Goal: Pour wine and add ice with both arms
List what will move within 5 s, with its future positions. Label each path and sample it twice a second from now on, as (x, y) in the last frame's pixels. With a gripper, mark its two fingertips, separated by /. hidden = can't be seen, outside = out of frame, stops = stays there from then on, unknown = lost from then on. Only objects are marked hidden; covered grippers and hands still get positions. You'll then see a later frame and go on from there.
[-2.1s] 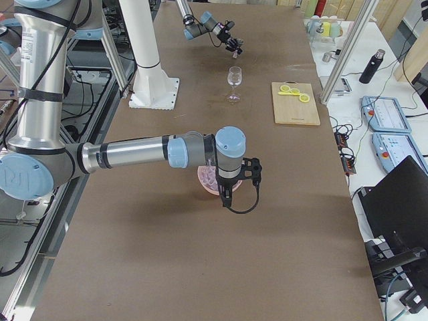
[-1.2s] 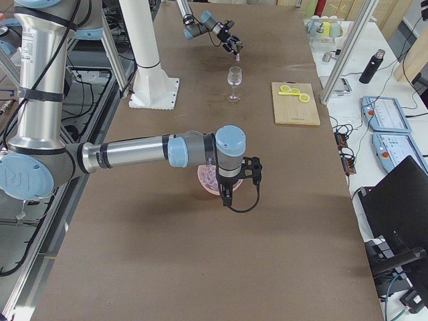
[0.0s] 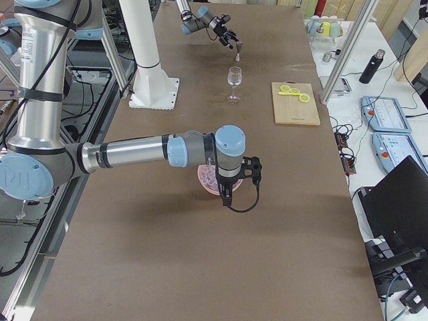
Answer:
robot's left gripper: (236, 45)/(231, 50) (233, 45)/(226, 50) (236, 41)/(228, 46) (244, 27)/(237, 32) (249, 19)/(243, 25) (253, 10)/(246, 18) outside/(248, 9) outside/(244, 7) (241, 1)/(238, 7) outside outside

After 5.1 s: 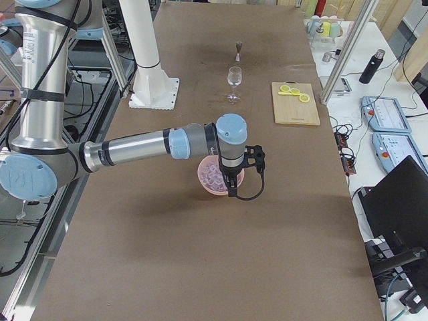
clear ice cube: (220, 178) (220, 178) (220, 178) (220, 178) (220, 178) (220, 178) (222, 173) (224, 167) (226, 161) (229, 132) (233, 97)
robot's right gripper: (229, 174)/(231, 195) (229, 153)/(232, 173) (229, 147)/(229, 165) (223, 154)/(220, 170) (222, 162)/(220, 174) (223, 168)/(222, 179) (222, 171)/(221, 180) (222, 173)/(221, 177) (230, 148)/(230, 153) (240, 115)/(240, 120) (239, 88)/(239, 92)

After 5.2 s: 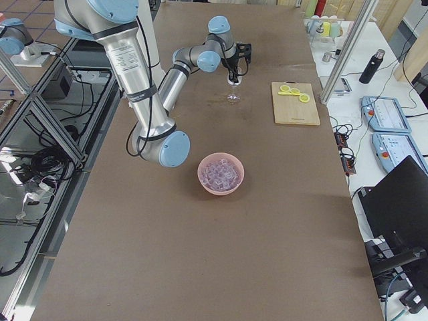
clear ice cube: (234, 82) (235, 75) (235, 68) (233, 68) (233, 67) (234, 66) (234, 69) (234, 77) stops
robot's right gripper: (237, 80)/(237, 84) (234, 70)/(233, 74) (237, 65)/(236, 68) (233, 66)/(233, 70) (233, 65)/(232, 68) (234, 65)/(233, 68) (235, 63)/(234, 68) (235, 59)/(234, 69) (235, 58)/(234, 69) (243, 68)/(241, 80) (255, 90)/(256, 102)

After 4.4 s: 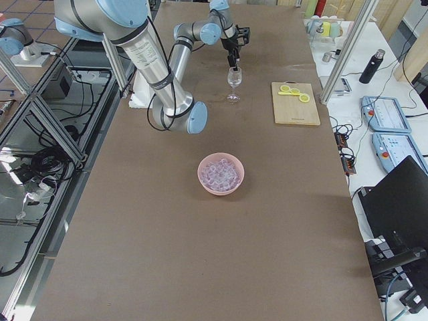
robot's right gripper: (241, 65)/(239, 76) (253, 84)/(252, 96) (259, 116)/(263, 130) (246, 160)/(253, 177) (222, 191)/(226, 211) (211, 202)/(212, 224) (214, 204)/(214, 226) (230, 199)/(231, 221) (238, 200)/(239, 222) stops

